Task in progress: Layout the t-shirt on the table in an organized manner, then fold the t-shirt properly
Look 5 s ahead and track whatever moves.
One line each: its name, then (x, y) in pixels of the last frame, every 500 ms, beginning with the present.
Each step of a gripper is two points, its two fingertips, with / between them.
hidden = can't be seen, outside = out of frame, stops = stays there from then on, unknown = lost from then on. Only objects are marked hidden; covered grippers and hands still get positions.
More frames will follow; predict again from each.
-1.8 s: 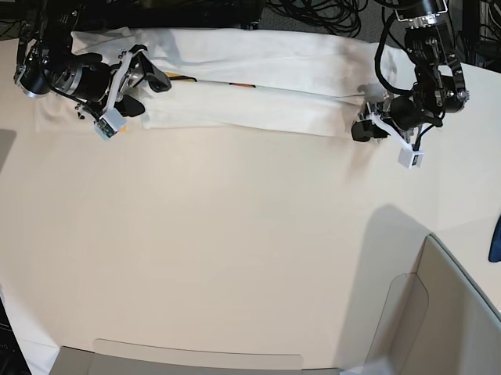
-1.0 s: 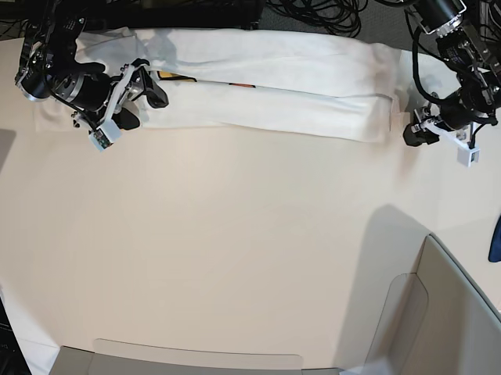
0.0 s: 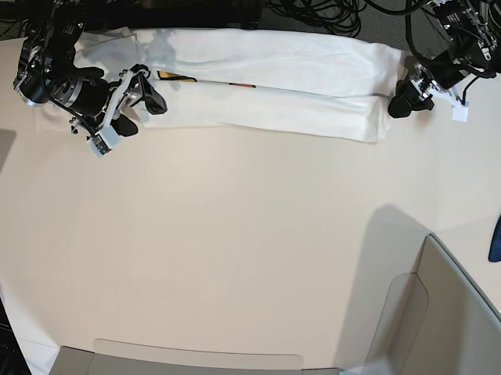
white t-shirt: (215, 83) (215, 83) (215, 83) (215, 83) (215, 83) (215, 83) (215, 83) (215, 83) (210, 84) (203, 87) (177, 86)
robot's left gripper: (377, 107)/(369, 115) (359, 103)/(350, 108) (360, 104)/(349, 106) (369, 113)/(361, 115) (364, 102)/(353, 103) (374, 104)/(362, 104) (376, 102)/(363, 102) (345, 95)/(332, 93) (333, 98)/(332, 98) (314, 109)/(313, 109) (244, 102)/(243, 101)
robot's right gripper: (158, 122)/(133, 142) (158, 122)/(133, 142) (158, 122)/(133, 142) (158, 122)/(133, 142) (161, 119)/(136, 138) (161, 121)/(136, 140) (161, 123)/(136, 142) (161, 123)/(136, 142) (158, 125)/(135, 141) (140, 150)/(116, 162) (104, 163)/(80, 172)

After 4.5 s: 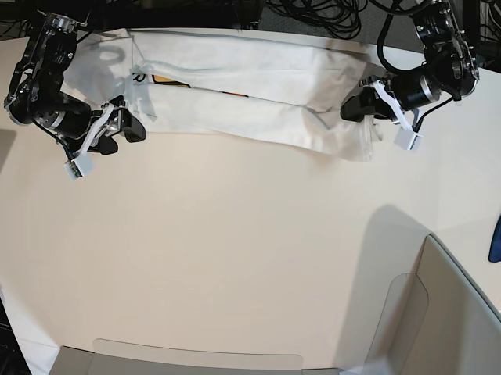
white t-shirt: (203, 87) (177, 86) (159, 84) (154, 84) stops
robot's left gripper: (314, 109)/(313, 109) (244, 102)/(243, 101) (193, 84)/(192, 83) (181, 82)/(180, 80) (173, 86)/(172, 84) (168, 74)/(167, 72) (170, 85)/(161, 65) (150, 51)/(148, 28) (170, 97)/(165, 80) (223, 125)/(213, 114) (246, 149)/(238, 141)
robot's right gripper: (140, 150)/(116, 162) (104, 163)/(80, 172) (44, 155)/(20, 157) (38, 141)/(13, 142) (34, 137)/(9, 138) (34, 137)/(9, 138) (42, 134)/(18, 134) (47, 133)/(24, 132) (49, 132)/(25, 130) (47, 142)/(24, 141) (48, 142)/(24, 140)

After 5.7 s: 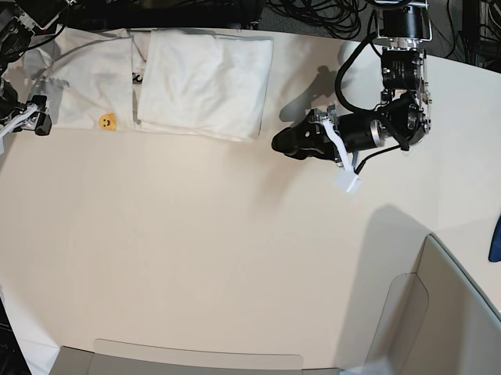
robot's left gripper: (254, 142)/(246, 134) (276, 154)/(267, 147) (300, 154)/(291, 149) (303, 143)/(293, 139) (300, 142)/(291, 137) (297, 141)/(288, 136) (302, 140)/(292, 135) (302, 140)/(292, 135) (303, 141)/(293, 136) (308, 139)/(298, 134) (328, 105)/(316, 100)
robot's right gripper: (48, 142)/(24, 140) (47, 140)/(23, 138) (16, 144)/outside (13, 102)/outside (30, 105)/(11, 100) (29, 106)/(12, 102) (53, 106)/(35, 103) (58, 105)/(39, 103) (66, 110)/(53, 109) (64, 107)/(62, 107) (63, 123)/(61, 124)

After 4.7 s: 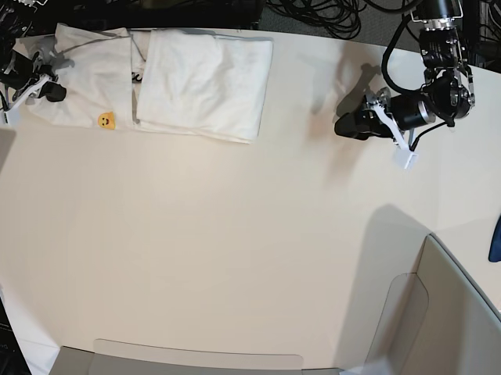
white t-shirt: (150, 84) (161, 91) (207, 92) (209, 99) (211, 106) (226, 109) (240, 108) (247, 111) stops
robot's left gripper: (318, 131)/(308, 126) (324, 101)/(312, 95) (298, 84)/(286, 75) (284, 43)/(282, 40) (297, 78)/(295, 76) (292, 103)/(290, 101) (292, 104)/(290, 102) (292, 105)/(290, 103) (293, 105)/(291, 104) stops
robot's right gripper: (63, 108)/(61, 107) (81, 132)/(79, 133) (145, 137)/(143, 138) (148, 154)/(146, 156) (148, 164)/(146, 166) (217, 155)/(215, 157) (240, 137)/(238, 139) (264, 143)/(262, 145) (291, 137)/(274, 165) (259, 194)/(236, 220) (197, 175)/(197, 175)

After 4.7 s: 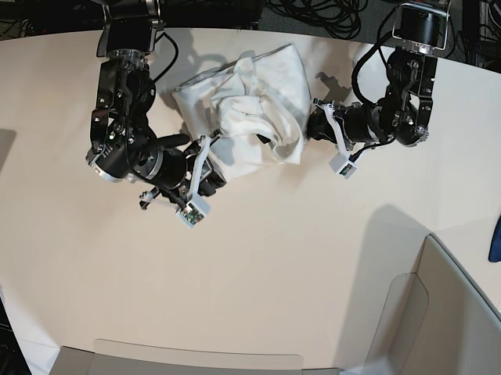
robot's left gripper: (293, 106)/(291, 104) (295, 111)/(293, 109) (295, 114)/(293, 112) (295, 114)/(293, 113) (295, 115)/(293, 113) (295, 114)/(293, 113) (325, 146)/(323, 145) (264, 152)/(261, 149) (219, 110)/(217, 106) (275, 87)/(273, 84) (285, 96)/(283, 94)
robot's right gripper: (219, 196)/(213, 202) (187, 171)/(187, 171) (269, 131)/(269, 131) (230, 196)/(230, 196) (207, 142)/(207, 142) (259, 125)/(259, 125) (231, 172)/(231, 172) (185, 165)/(185, 165) (175, 169)/(175, 169) (177, 173)/(177, 173) (174, 243)/(174, 243)

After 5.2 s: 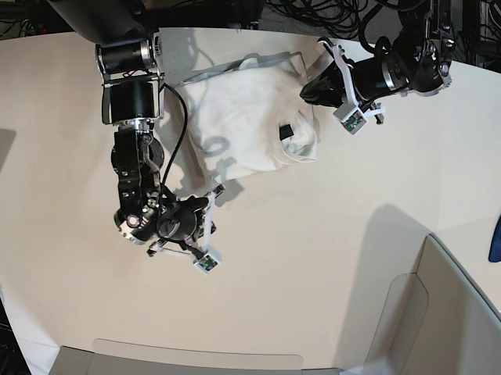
white t-shirt: (247, 117) (247, 117) (247, 117) (236, 130) (233, 139) (230, 140) (229, 140) (229, 140) (230, 139) (219, 147) (128, 156)
robot's left gripper: (273, 80)/(271, 76) (229, 28)/(228, 25) (241, 38)/(240, 36) (254, 76)/(253, 73) (270, 133)/(268, 131) (277, 145)/(275, 143) (293, 174)/(291, 172) (314, 167)/(311, 165) (338, 143)/(335, 141) (335, 133)/(333, 131) (326, 134)/(324, 132)
robot's right gripper: (207, 243)/(207, 243) (227, 235)/(227, 235) (224, 218)/(224, 218) (189, 196)/(189, 196) (181, 153)/(181, 153) (176, 159)/(176, 159) (152, 174)/(152, 174) (133, 223)/(133, 223) (212, 160)/(212, 160) (216, 153)/(216, 154) (98, 159)/(97, 159)

